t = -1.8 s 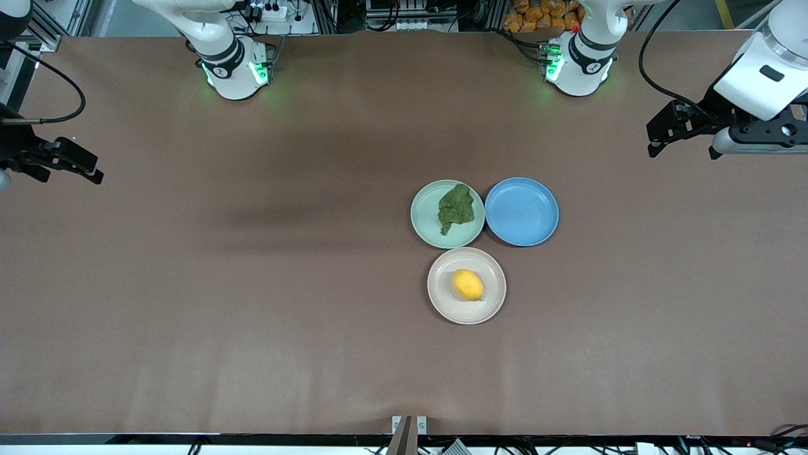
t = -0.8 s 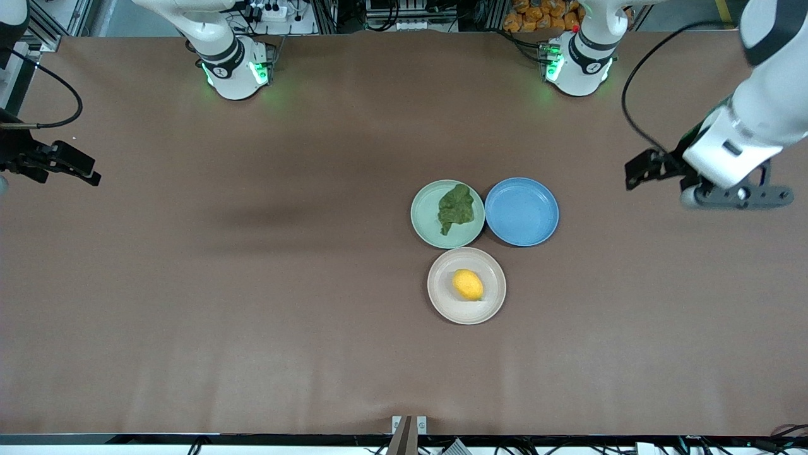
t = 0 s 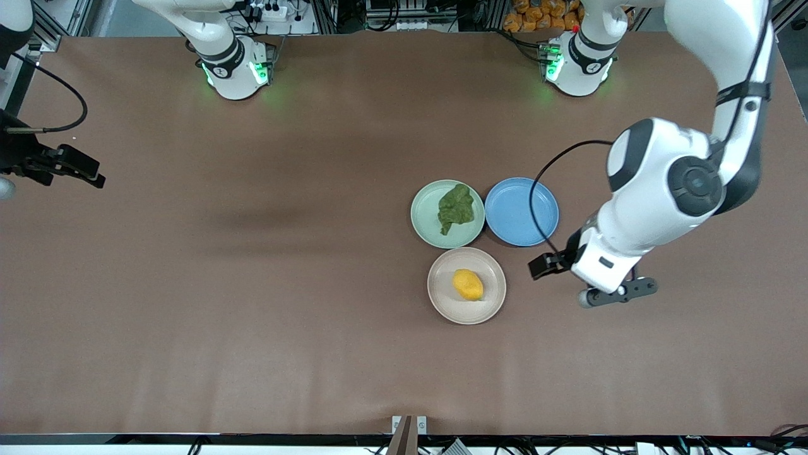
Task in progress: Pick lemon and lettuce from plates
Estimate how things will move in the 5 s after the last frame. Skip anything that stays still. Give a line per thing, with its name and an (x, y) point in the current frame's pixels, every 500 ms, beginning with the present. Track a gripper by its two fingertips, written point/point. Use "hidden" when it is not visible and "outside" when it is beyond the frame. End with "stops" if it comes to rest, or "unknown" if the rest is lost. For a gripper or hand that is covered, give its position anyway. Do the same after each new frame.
yellow lemon: (468, 284) (468, 284) (468, 284) (468, 284) (468, 284) (468, 284) (466, 284) (490, 304) (526, 308) (569, 308) (605, 299)
robot's left gripper: (536, 275)/(576, 267) (506, 293)/(541, 280) (474, 301)/(505, 286) (458, 295)/(487, 279) (452, 290)/(479, 273) (456, 298)/(479, 284) (455, 299)/(475, 288) (479, 318)/(498, 305) (521, 326)/(539, 311) (564, 323)/(581, 307) (602, 313)/(622, 300)
robot's right gripper: (53, 181)/(101, 183) (82, 188)/(130, 187) (91, 189)/(138, 189) (153, 182)/(198, 186) (199, 182)/(244, 183) (233, 176)/(278, 175) (244, 173)/(290, 170) (296, 169)/(340, 169) (350, 175)/(389, 180) (402, 190)/(436, 201) (427, 198)/(458, 210)

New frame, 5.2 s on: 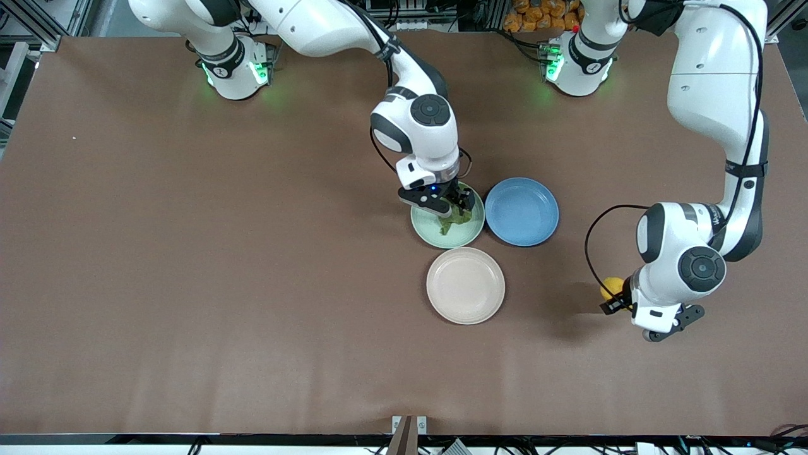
yellow lemon: (616, 293) (617, 276) stops
green lettuce leaf: (456, 207) (455, 209) (453, 211) (444, 215) (431, 221) (386, 233) (285, 258) (204, 280) (196, 284) (199, 285) (213, 283)
robot's left gripper: (608, 307)/(629, 294) (607, 280)/(629, 269) (609, 285)/(631, 274) (610, 291)/(640, 276) (615, 261)/(645, 246) (635, 232)/(666, 218) (635, 227)/(670, 217) (655, 219)/(697, 212) (683, 183)/(733, 183) (702, 172)/(756, 174) (702, 167)/(757, 169)
robot's right gripper: (429, 201)/(460, 213) (437, 202)/(465, 212) (440, 200)/(463, 207) (447, 206)/(449, 207) (440, 211)/(441, 212) (394, 214)/(395, 214) (285, 247)/(286, 247) (192, 275)/(194, 275) (183, 282)/(184, 282) (189, 278)/(197, 280) (152, 269)/(188, 275)

